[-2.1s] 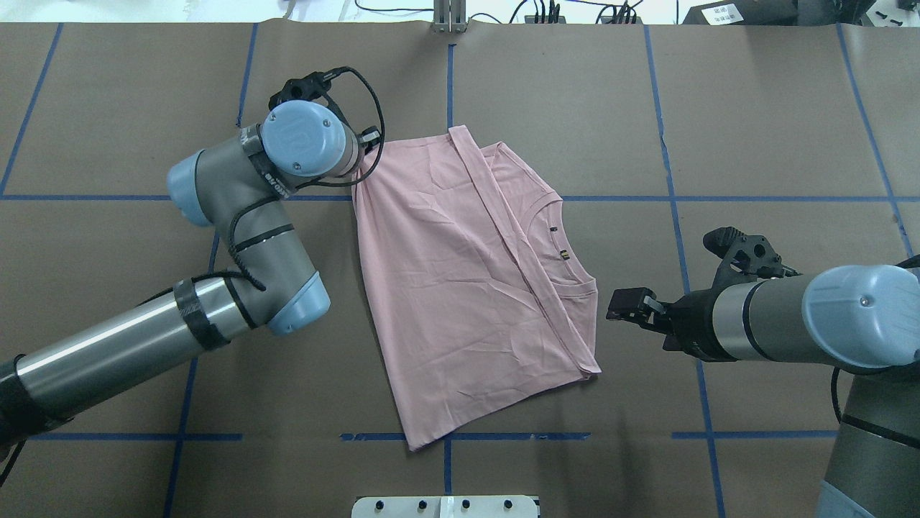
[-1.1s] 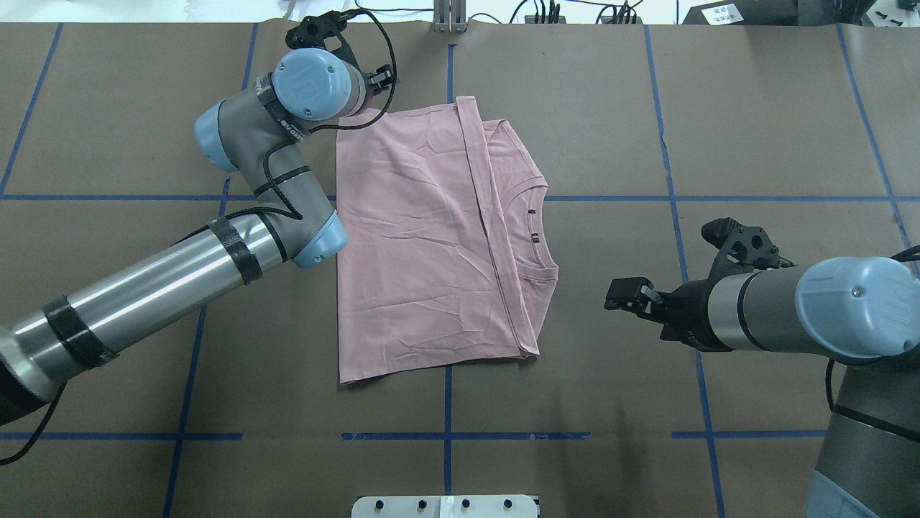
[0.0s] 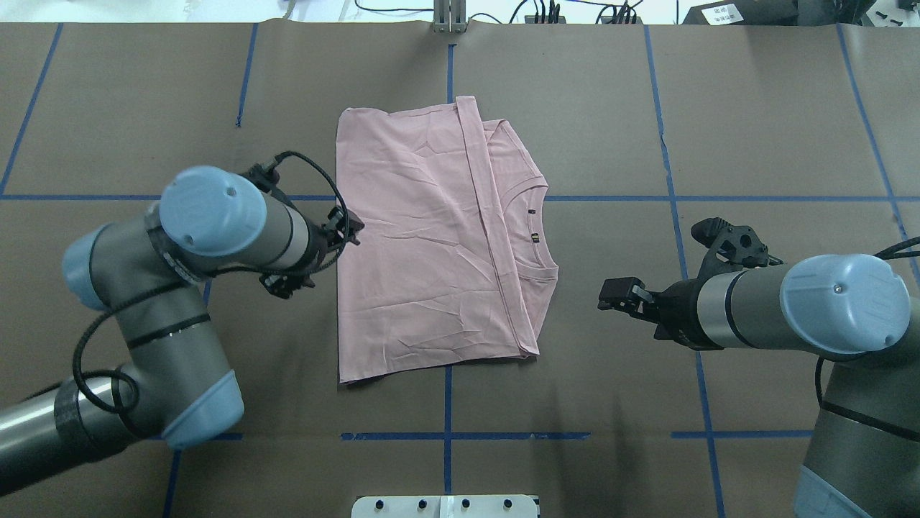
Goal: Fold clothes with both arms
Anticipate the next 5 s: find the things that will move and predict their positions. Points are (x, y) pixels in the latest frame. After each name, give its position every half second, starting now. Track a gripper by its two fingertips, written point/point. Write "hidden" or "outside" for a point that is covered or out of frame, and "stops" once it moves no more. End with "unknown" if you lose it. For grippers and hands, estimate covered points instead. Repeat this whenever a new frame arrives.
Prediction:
robot's left gripper: (313, 276)/(355, 239) (330, 373)/(369, 333) (333, 387)/(371, 347) (334, 388)/(368, 351) (336, 389)/(367, 355) (354, 373)/(356, 371) stops
robot's right gripper: (603, 304)/(654, 331) (602, 303)/(654, 330) (603, 301)/(655, 328) (603, 301)/(655, 327) (604, 300)/(655, 326) (605, 298)/(656, 325) (590, 297)/(641, 323) (535, 303)/(586, 327) (516, 320)/(566, 344) (513, 321)/(562, 344) (512, 321)/(556, 342)

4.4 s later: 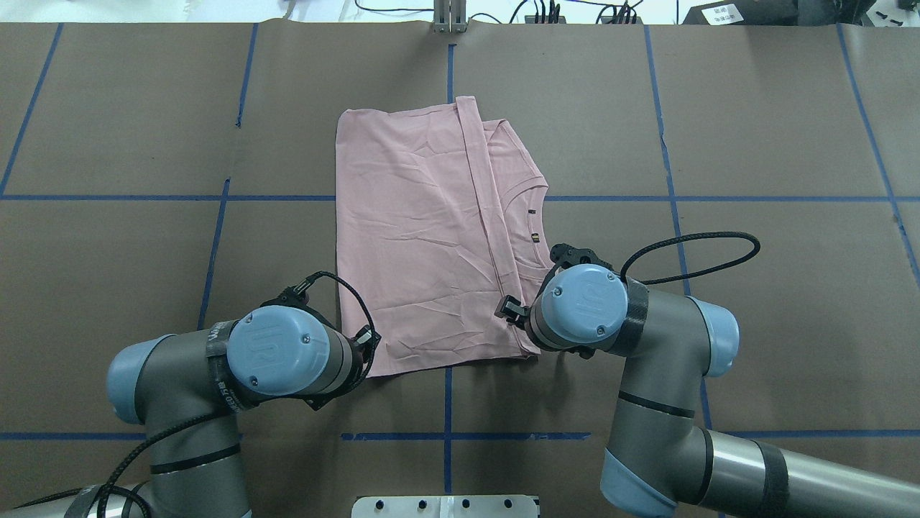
pink shirt: (440, 240) (440, 241) (441, 241) (441, 242) (441, 242) (441, 245) (439, 288) (437, 321) (439, 294) (441, 278) (436, 253)
robot's left gripper: (358, 370)/(358, 369) (357, 369)/(358, 368) (356, 369)/(357, 369) (356, 369)/(357, 368) (357, 369)/(358, 369) (356, 373)/(357, 372) (348, 423)/(349, 422) (342, 463)/(342, 462) (337, 383)/(338, 382) (347, 328)/(348, 328) (343, 210)/(344, 210)
robot's right gripper: (514, 321)/(563, 344) (512, 321)/(557, 342) (516, 324)/(550, 340) (528, 330)/(539, 335) (534, 328)/(536, 329) (529, 324)/(531, 325) (522, 370)/(525, 371) (514, 410)/(517, 411) (519, 358)/(522, 359) (505, 315)/(507, 316) (490, 216)/(492, 218)

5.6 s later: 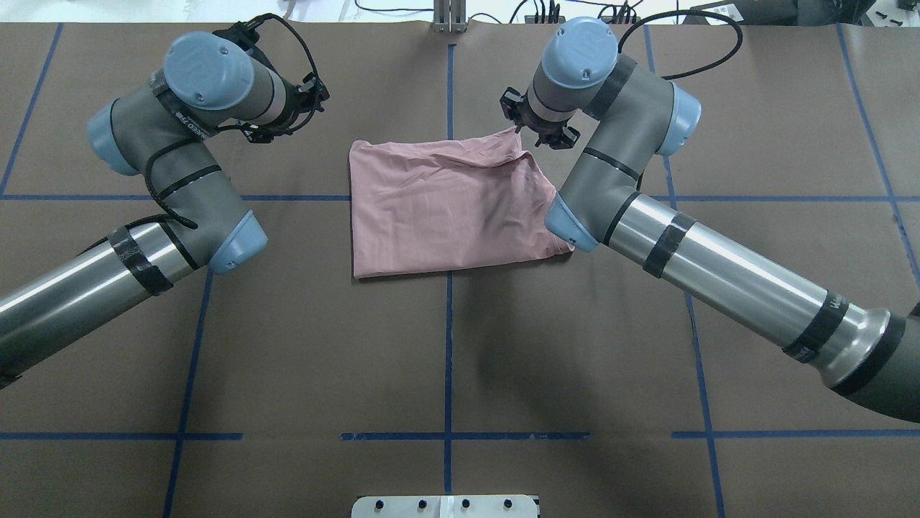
robot's left gripper: (292, 127)/(318, 108) (268, 122)/(311, 94) (157, 70)/(208, 50) (7, 76)/(66, 78) outside outside outside outside outside outside outside
robot's right gripper: (521, 131)/(537, 142) (549, 79)/(591, 106) (679, 28)/(731, 42) (834, 43)/(894, 46) (919, 111)/outside outside outside outside stops

